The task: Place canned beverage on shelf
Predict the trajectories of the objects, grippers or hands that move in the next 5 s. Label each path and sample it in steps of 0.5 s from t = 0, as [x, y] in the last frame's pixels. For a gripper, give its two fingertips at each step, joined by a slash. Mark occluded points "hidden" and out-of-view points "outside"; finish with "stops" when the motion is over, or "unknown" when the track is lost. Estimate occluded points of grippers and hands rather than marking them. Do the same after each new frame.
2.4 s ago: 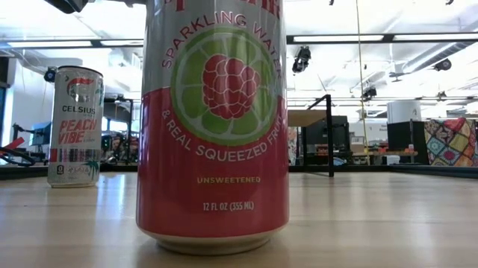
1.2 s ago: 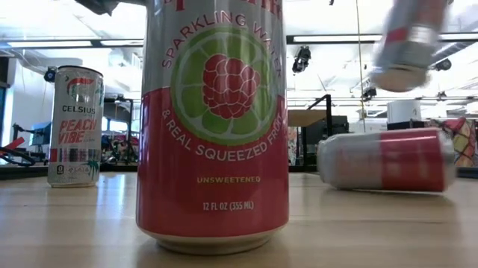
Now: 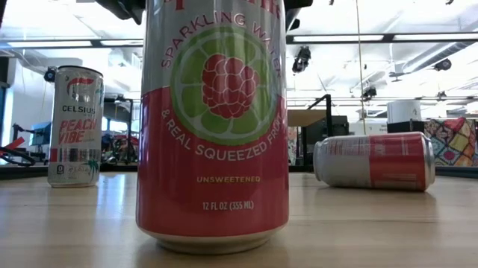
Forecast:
white Celsius Peach Vibe can: [282, 0] [279, 0] hidden hidden hidden hidden [277, 18] hidden hidden hidden hidden
robot's left gripper: [299, 18]/outside [297, 14]/outside outside outside outside [291, 3]/outside [267, 32]/[278, 16] [207, 39]/[217, 26] [201, 54]/[213, 47] [199, 59]/[212, 54] [199, 61]/[212, 56]
robot's right gripper: outside outside outside outside outside outside outside [264, 28]/[269, 39] [243, 58]/[247, 67] [239, 71]/[244, 78] [239, 68]/[243, 76]

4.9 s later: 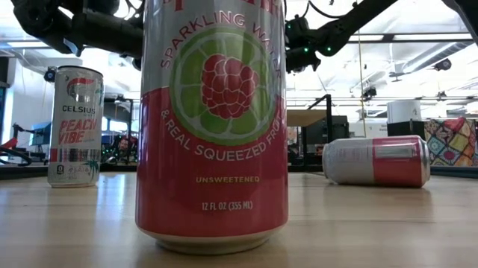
robot's left gripper: [199, 61]/[212, 56] [193, 60]/[208, 56] [192, 50]/[207, 48] [201, 38]/[213, 31] [205, 27]/[215, 16] [170, 32]/[177, 22] [155, 27]/[165, 14] [113, 47]/[126, 36] [93, 77]/[111, 72] [101, 67]/[116, 59] [97, 62]/[111, 54]
robot's right gripper: [240, 70]/[244, 78] [245, 54]/[249, 63] [277, 33]/[281, 45] [306, 41]/[307, 56] [320, 33]/[313, 51] [305, 29]/[290, 52] [294, 40]/[287, 63] [294, 44]/[288, 68] [294, 57]/[290, 77] [294, 57]/[290, 78] [295, 63]/[291, 82]

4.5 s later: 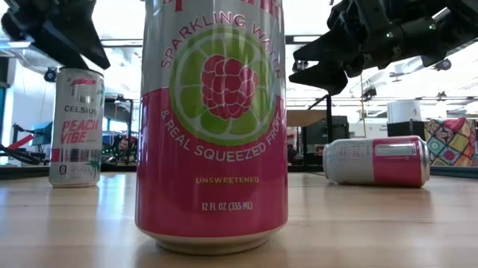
white Celsius Peach Vibe can: [77, 127] [77, 127] [76, 128] [98, 121] [142, 104] hidden hidden hidden [266, 61] hidden hidden
robot's left gripper: [100, 69]/[116, 62] [98, 61]/[112, 54] [79, 89]/[95, 90] [106, 82]/[116, 80] [164, 56]/[173, 49] [213, 47]/[223, 34] [244, 44]/[254, 30] [257, 46]/[269, 35] [204, 51]/[214, 44] [182, 77]/[191, 66] [184, 78]/[191, 66]
robot's right gripper: [294, 57]/[290, 78] [295, 63]/[291, 82] [295, 63]/[291, 82] [293, 57]/[289, 77] [280, 41]/[275, 66] [251, 48]/[248, 70] [239, 62]/[241, 85] [242, 70]/[243, 85] [253, 46]/[254, 64] [248, 20]/[250, 33] [235, 67]/[239, 75]

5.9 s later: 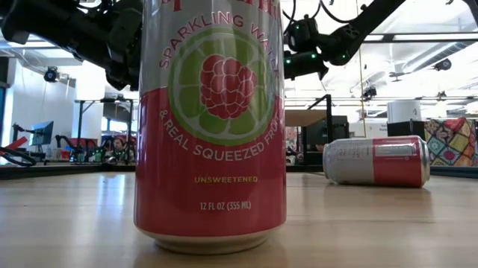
robot's left gripper: [184, 84]/[191, 75] [182, 84]/[191, 75] [181, 85]/[191, 76] [177, 81]/[186, 74] [163, 54]/[166, 42] outside outside outside outside outside outside
robot's right gripper: [238, 74]/[242, 82] [239, 73]/[244, 84] [247, 76]/[253, 86] [267, 86]/[276, 94] [290, 71]/[296, 86] [306, 50]/[305, 73] [295, 57]/[295, 80] [289, 60]/[290, 83] [292, 66]/[292, 89] stops

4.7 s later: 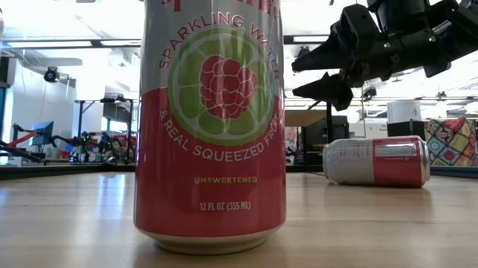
white Celsius Peach Vibe can: [0, 76] [0, 70] [0, 73] [82, 43] hidden hidden [264, 39] hidden hidden hidden hidden
robot's left gripper: outside outside [3, 28]/outside [94, 6]/outside outside outside outside outside [212, 21]/[226, 4] [185, 22]/[196, 0] [184, 20]/outside
robot's right gripper: [292, 68]/[293, 91] [293, 67]/[293, 91] [293, 67]/[293, 91] [303, 38]/[293, 69] [303, 15]/[287, 51] outside/[251, 30] [249, 11]/[240, 45] [246, 17]/[240, 47] [238, 43]/[240, 60] [246, 59]/[252, 68] [236, 75]/[244, 82]

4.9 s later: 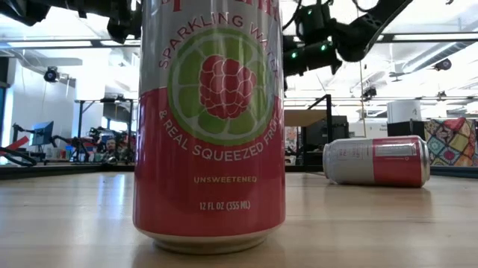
pink and white Spindrift can: [376, 162] [376, 162] [376, 162] [376, 162] [376, 162] [376, 162] [376, 162] [376, 162] [363, 162] [347, 162] [344, 162]
robot's left gripper: [183, 21]/[194, 1] [184, 21]/[195, 3] [184, 21]/[195, 3] [184, 21]/[195, 3] [184, 22]/[195, 5] [184, 23]/[194, 6] [184, 25]/[195, 5] [184, 30]/[194, 9] [184, 31]/[195, 11] stops
robot's right gripper: [238, 72]/[245, 80] [237, 76]/[246, 85] [239, 78]/[247, 87] [243, 75]/[252, 85] [253, 70]/[262, 80] [289, 58]/[294, 73] [346, 88]/[351, 103] [378, 135]/[383, 134] [368, 110]/[369, 117] [335, 108]/[338, 128] [314, 185]/[320, 194]

